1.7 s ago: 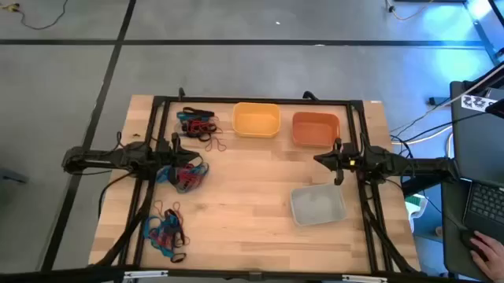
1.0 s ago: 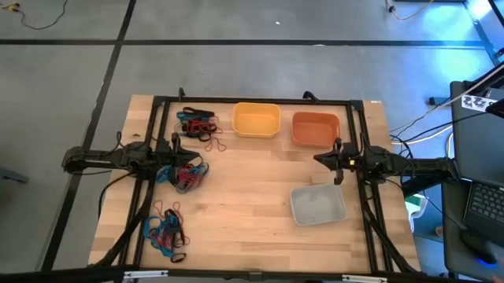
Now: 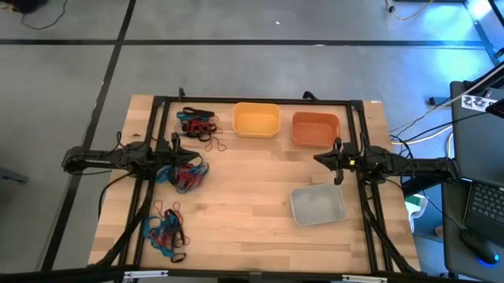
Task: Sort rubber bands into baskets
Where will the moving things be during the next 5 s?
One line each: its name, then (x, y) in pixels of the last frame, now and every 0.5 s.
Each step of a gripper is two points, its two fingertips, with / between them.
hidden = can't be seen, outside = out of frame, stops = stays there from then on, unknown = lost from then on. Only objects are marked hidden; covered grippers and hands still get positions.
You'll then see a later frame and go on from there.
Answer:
robot's left gripper: (199, 155)/(199, 155) (194, 147)/(194, 147) (201, 142)/(202, 142) (213, 145)/(213, 145) (217, 153)/(217, 153) (213, 162)/(213, 163) (206, 158)/(208, 162) (203, 161)/(206, 167) (205, 161)/(208, 166) (208, 161)/(210, 165) (212, 161)/(213, 161)
robot's right gripper: (313, 158)/(313, 157) (314, 152)/(315, 151) (317, 145)/(317, 145) (318, 145)/(318, 145) (318, 147)/(318, 146) (320, 145)/(320, 145) (317, 145)/(317, 145) stops

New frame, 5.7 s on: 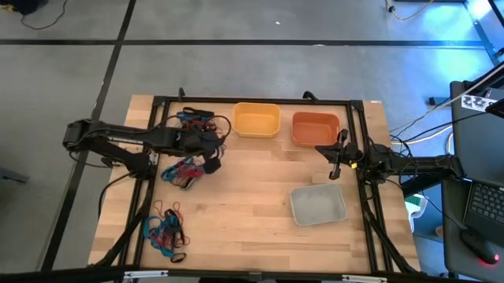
blue rubber band: (213, 156) (216, 162) (219, 168) (223, 174) (224, 176) (224, 176) (224, 176) (224, 176) (224, 176) (229, 174) (236, 168)
black rubber band: (214, 153) (216, 156) (223, 162) (231, 167) (235, 169) stops
thin red rubber band: (198, 167) (198, 168) (201, 171) (204, 175) (206, 177) (206, 177) (206, 177) (206, 177) (206, 177) (206, 178) (209, 180)
robot's left gripper: (218, 147)/(218, 147) (217, 157)/(217, 158) (227, 162)/(228, 163) (220, 162)/(222, 170) (221, 176)/(222, 182) (221, 180)/(221, 185) (230, 178)/(230, 179) (222, 178)/(222, 183) (225, 181)/(225, 183) (231, 182)/(231, 182) (238, 174)/(238, 174)

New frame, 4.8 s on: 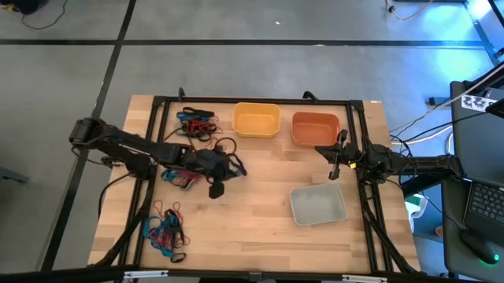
blue rubber band: (235, 171) (236, 164) (247, 134) (248, 118) (249, 111) (248, 118) stops
robot's left gripper: (237, 176)/(237, 176) (242, 162)/(242, 163) (250, 131)/(250, 131) (253, 108)/(253, 109) (252, 108)/(253, 109) (244, 113)/(247, 119) (234, 133)/(236, 139) (234, 166)/(234, 173) (233, 179)/(232, 185) (235, 182)/(234, 184) (244, 181)/(244, 182)

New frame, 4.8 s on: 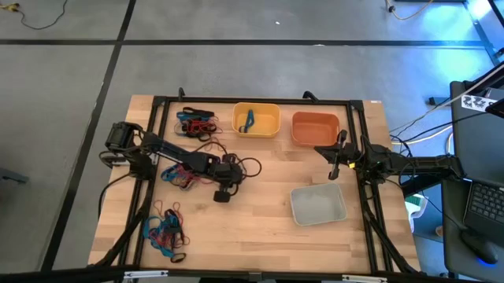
black rubber band: (235, 169) (255, 170) (270, 171) (287, 175) (302, 185) (307, 193) (308, 200) (309, 204) (311, 209) stops
robot's left gripper: (237, 182)/(237, 183) (261, 178)/(261, 178) (276, 175)/(276, 175) (292, 179)/(292, 179) (309, 193)/(309, 193) (309, 196)/(308, 199) (309, 194)/(307, 202) (292, 188)/(290, 196) (254, 183)/(253, 191) (218, 181)/(218, 188) (208, 179)/(209, 186)

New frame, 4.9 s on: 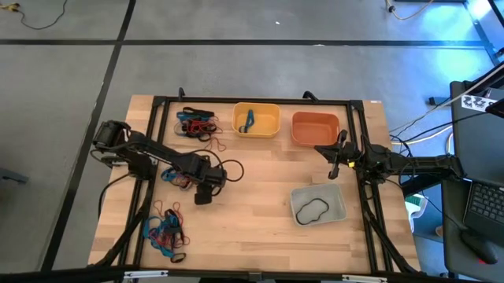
thin red rubber band: hidden hidden hidden hidden hidden (266, 171) (273, 169) (279, 167) (277, 164) (275, 162) (299, 142)
robot's left gripper: (208, 180)/(208, 186) (209, 181)/(209, 185) (211, 183)/(211, 183) (224, 179)/(224, 179) (249, 173)/(249, 173) (264, 166)/(264, 166) (274, 165)/(274, 165) (274, 164)/(274, 165) (274, 165)/(274, 165) (271, 163)/(271, 169) (255, 166)/(256, 172)
robot's right gripper: (314, 147)/(314, 147) (314, 147)/(314, 147) (314, 147)/(314, 147) (314, 147)/(314, 147) (312, 149)/(312, 148) (303, 158)/(304, 145) (287, 165)/(288, 150) (273, 172)/(271, 156) (272, 166)/(272, 162) (275, 158)/(275, 157) (299, 133)/(300, 133)

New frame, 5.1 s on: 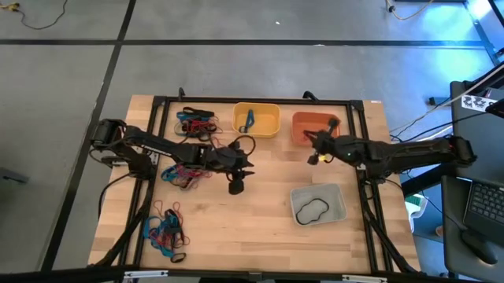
thin red rubber band: (215, 144) (215, 144) (215, 144) (215, 144) (215, 144) hidden hidden hidden hidden (225, 144) (237, 155)
robot's left gripper: (253, 167)/(254, 173) (251, 167)/(251, 172) (250, 168)/(250, 172) (247, 166)/(248, 173) (224, 152)/(227, 157) (208, 141)/(213, 145) (207, 143)/(211, 146) (208, 143)/(212, 146) (213, 145)/(213, 145) (227, 152)/(227, 152) (239, 157)/(239, 157)
robot's right gripper: (305, 130)/(305, 130) (311, 126)/(311, 125) (309, 128)/(310, 127) (307, 129)/(312, 122) (301, 126)/(308, 116) (300, 125)/(306, 116) (300, 125)/(306, 115) (300, 125)/(306, 115) (298, 124)/(304, 114) (291, 135)/(293, 125) (276, 157)/(275, 145)

